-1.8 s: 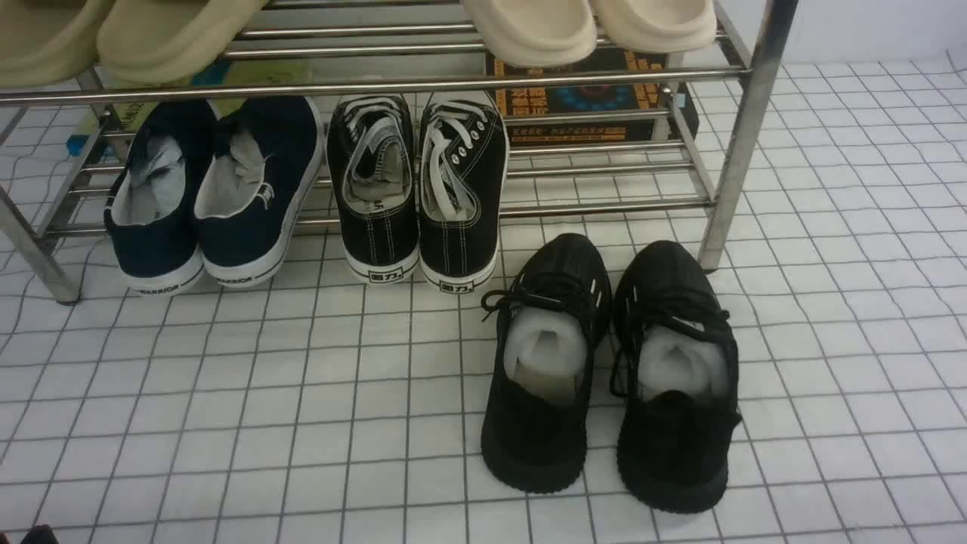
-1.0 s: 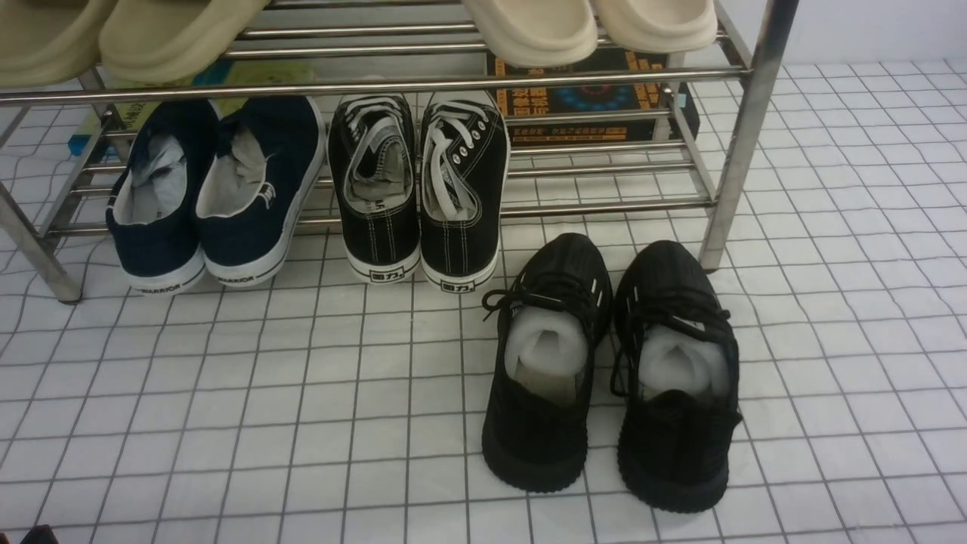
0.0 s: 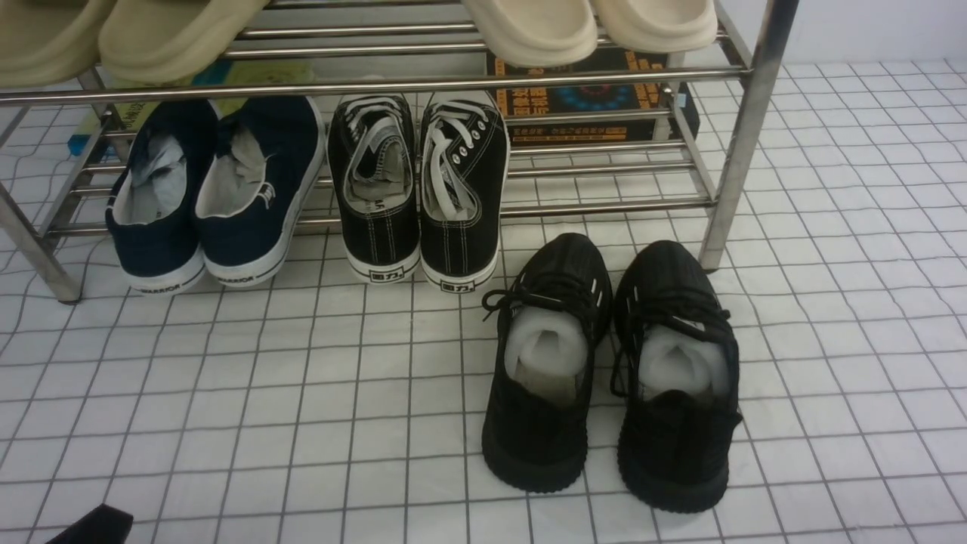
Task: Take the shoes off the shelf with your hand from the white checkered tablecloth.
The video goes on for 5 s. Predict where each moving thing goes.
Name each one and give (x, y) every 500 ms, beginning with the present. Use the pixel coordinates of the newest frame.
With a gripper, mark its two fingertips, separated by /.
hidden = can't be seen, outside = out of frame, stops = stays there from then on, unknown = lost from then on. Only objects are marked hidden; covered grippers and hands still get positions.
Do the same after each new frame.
navy canvas shoe: (160, 196) (160, 196) (160, 196) (160, 196) (160, 196) (158, 201) (121, 215) (80, 291) (108, 387) (130, 403) (135, 411)
robot's left gripper: outside/(103, 529) outside outside (38, 281)/(41, 280) (111, 192)/(144, 178) (132, 243)/(168, 230) (76, 266)/(81, 264) outside (41, 436)/(47, 434) (61, 440)/(81, 433) (13, 399)/(68, 380)

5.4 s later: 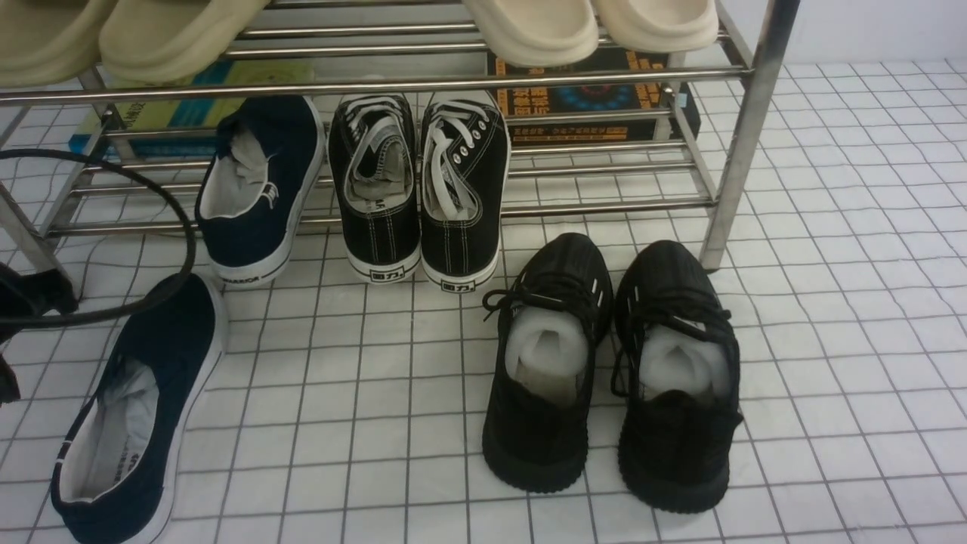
robot's left gripper: (3, 387)/(16, 383) (27, 372)/(27, 372) (32, 375)/(33, 375) (34, 379)/(34, 378) (37, 379)/(39, 378) (73, 402)/(75, 401) (51, 423)/(53, 422) (51, 423)/(53, 422) (54, 424)/(60, 421) (73, 349)/(130, 309) (168, 260)/(214, 219)

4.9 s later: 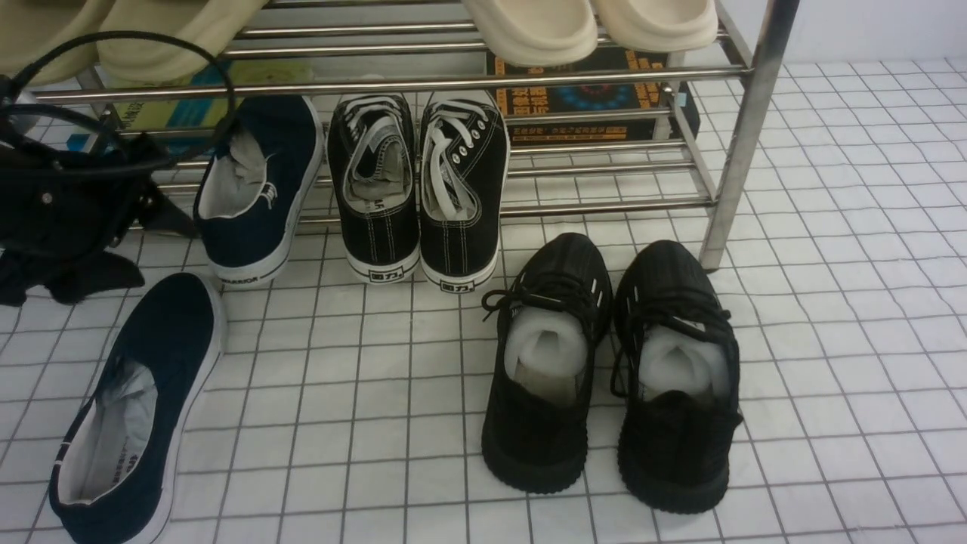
navy canvas shoe: (258, 190) (258, 190) (255, 178) (249, 306) (245, 409) (251, 413) stops
robot's left gripper: (150, 273)/(199, 232) (201, 250)/(235, 212) (233, 237)/(236, 234) (173, 336)/(178, 333) (169, 450)/(173, 448) (162, 440)/(195, 421) (66, 430)/(70, 429) outside outside outside (47, 542)/(53, 542)

